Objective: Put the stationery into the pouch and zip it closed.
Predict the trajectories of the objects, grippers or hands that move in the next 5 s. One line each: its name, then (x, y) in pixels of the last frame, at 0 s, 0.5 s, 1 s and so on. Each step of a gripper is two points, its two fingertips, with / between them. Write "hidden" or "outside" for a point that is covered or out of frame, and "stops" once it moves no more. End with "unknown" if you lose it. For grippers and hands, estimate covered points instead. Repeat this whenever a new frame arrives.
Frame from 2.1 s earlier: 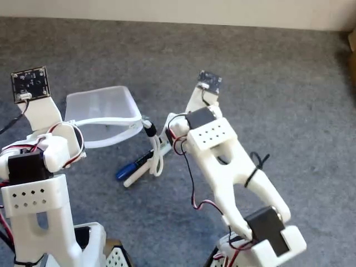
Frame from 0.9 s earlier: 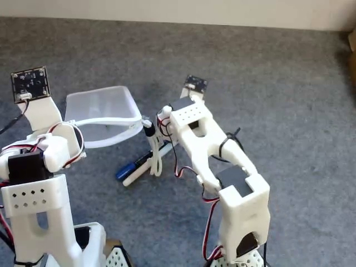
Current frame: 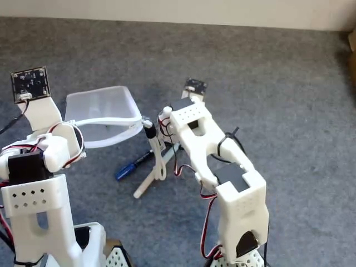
pastel blue and pink pen: (159, 168) (167, 174) (172, 170) (172, 166) (172, 165) (174, 166) (172, 160) (170, 156) (164, 142) (132, 123) (127, 118)
white cable zipper pull: (156, 150) (158, 151) (159, 152) (158, 153) (150, 156) stops
right gripper: (175, 144)/(181, 149) (172, 140)/(179, 142) (171, 134)/(179, 135) (169, 129)/(176, 129) (168, 125)/(176, 125) (172, 125)/(180, 125) (173, 122)/(181, 122) (174, 122)/(182, 123) (180, 113)/(191, 115) (154, 110)/(167, 107) (147, 106)/(159, 102)

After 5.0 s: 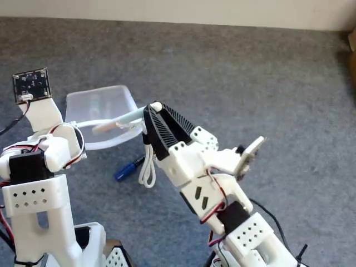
pastel blue and pink pen: (127, 118) (114, 127) (102, 135) (96, 142) (111, 118) stops
right gripper: (147, 106)/(159, 102) (126, 121)/(137, 115) (115, 135)/(122, 129) (106, 149)/(113, 141) (105, 151)/(117, 135) (116, 139)/(129, 125) (124, 144)/(130, 137) (136, 141)/(140, 137) (150, 137)/(153, 132) (157, 137)/(164, 134) (155, 136)/(169, 140)

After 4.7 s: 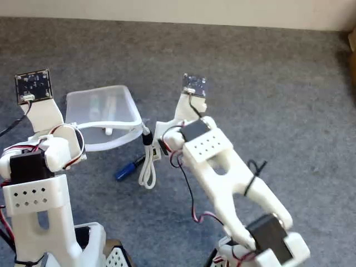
pastel blue and pink pen: (111, 116) (111, 116) (111, 116) (109, 116) (109, 116) (109, 116) (109, 116) (109, 116) (109, 116) (111, 114) (116, 110)
blue and black marker: (145, 157) (145, 157) (145, 157) (154, 166) (163, 167) (167, 166) (174, 162) (181, 160) (185, 163) (183, 167) (170, 176)
white cable zipper pull: (148, 157) (145, 157) (144, 155) (149, 160) (157, 161) (164, 160) (169, 158) (169, 156) (152, 160) (143, 160) (147, 156)
left gripper: (71, 128)/(76, 128) (72, 129)/(76, 129) (72, 129)/(76, 129) (69, 130)/(74, 130) (68, 130)/(72, 130) (68, 130)/(72, 130) (68, 130)/(72, 130) (68, 130)/(72, 130) (68, 130)/(72, 130) (72, 129)/(76, 129) (81, 126)/(85, 126)
right gripper: (157, 136)/(169, 137) (154, 136)/(170, 142) (154, 135)/(172, 143) (167, 139)/(175, 143) (172, 136)/(179, 139) (172, 131)/(179, 133) (172, 127)/(178, 127) (172, 123)/(179, 122) (177, 123)/(184, 121) (174, 127)/(181, 125) (160, 140)/(167, 136)

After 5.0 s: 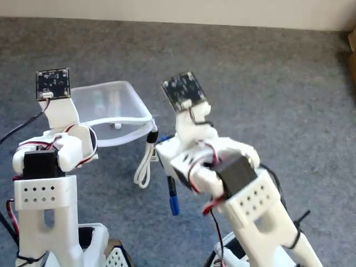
blue and black marker: (170, 176) (152, 152) (147, 135) (149, 130) (145, 133) (136, 134) (126, 131) (122, 123) (118, 110) stops
right gripper: (160, 140)/(167, 136) (154, 133)/(164, 128) (160, 130)/(169, 124) (162, 130)/(170, 124) (154, 134)/(162, 127) (138, 141)/(146, 134) (126, 149)/(135, 137) (127, 153)/(142, 133) (139, 151)/(155, 131) (141, 151)/(158, 133) (143, 163)/(155, 146)

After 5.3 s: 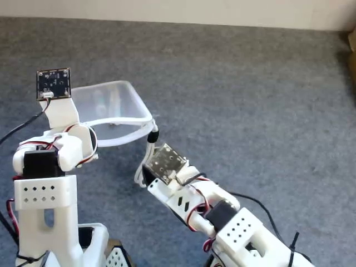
translucent mesh zipper pouch: (108, 115) (108, 115) (108, 116) (108, 116) (108, 116) (108, 116) (108, 116) (108, 116) (108, 116) (115, 112) (122, 108)
pastel blue and pink pen: (116, 108) (116, 108) (116, 108) (116, 108) (116, 108) (116, 108) (116, 108) (116, 108) (116, 108) (123, 106) (129, 103)
white cable zipper pull: (147, 156) (147, 156) (147, 155) (148, 154) (148, 154) (147, 154) (146, 155) (147, 155) (147, 161) (142, 171) (137, 181)
left gripper: (81, 126)/(85, 126) (81, 127)/(85, 127) (82, 128)/(86, 128) (82, 129)/(86, 129) (82, 129)/(86, 129) (82, 129)/(86, 129) (82, 129)/(86, 129) (82, 129)/(86, 129) (81, 129)/(86, 129) (93, 125)/(98, 125) (105, 121)/(109, 122)
right gripper: (143, 165)/(156, 149) (145, 158)/(158, 142) (144, 146)/(156, 134) (146, 139)/(159, 127) (148, 134)/(160, 121) (148, 131)/(157, 119) (148, 130)/(155, 120) (150, 130)/(155, 122) (150, 139)/(155, 131) (142, 155)/(147, 148) (133, 171)/(139, 165)

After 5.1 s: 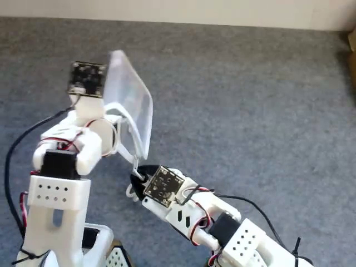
translucent mesh zipper pouch: (123, 107) (156, 114) (174, 122) (179, 127) (179, 129) (181, 128) (184, 128) (186, 127) (186, 125) (187, 121) (189, 117)
pastel blue and pink pen: (131, 103) hidden hidden (166, 117) (166, 119) (168, 119) (170, 119) (172, 118) (172, 116) (172, 114) (173, 111)
blue and black marker: hidden hidden hidden hidden (162, 118) (163, 118) (165, 118) (167, 117) (167, 115) (167, 113) (168, 112)
white cable zipper pull: (136, 184) (138, 186) (142, 184) (147, 181) (151, 180) (153, 182) (156, 185) (159, 186) (160, 182) (161, 176) (161, 170)
left gripper: (107, 120)/(112, 121) (145, 126)/(150, 128) (155, 123)/(168, 131) (146, 123)/(170, 138) (130, 141)/(154, 154) (146, 162)/(164, 175) (160, 172)/(173, 186) (163, 169)/(174, 182) (154, 158)/(167, 167) (138, 145)/(160, 156) (127, 137)/(157, 150)
right gripper: (132, 174)/(137, 168) (136, 179)/(141, 173) (141, 174)/(147, 169) (148, 171)/(154, 165) (153, 170)/(159, 164) (157, 171)/(163, 166) (162, 173)/(167, 168) (166, 173)/(171, 168) (166, 170)/(172, 165) (167, 163)/(173, 158) (168, 156)/(174, 151)

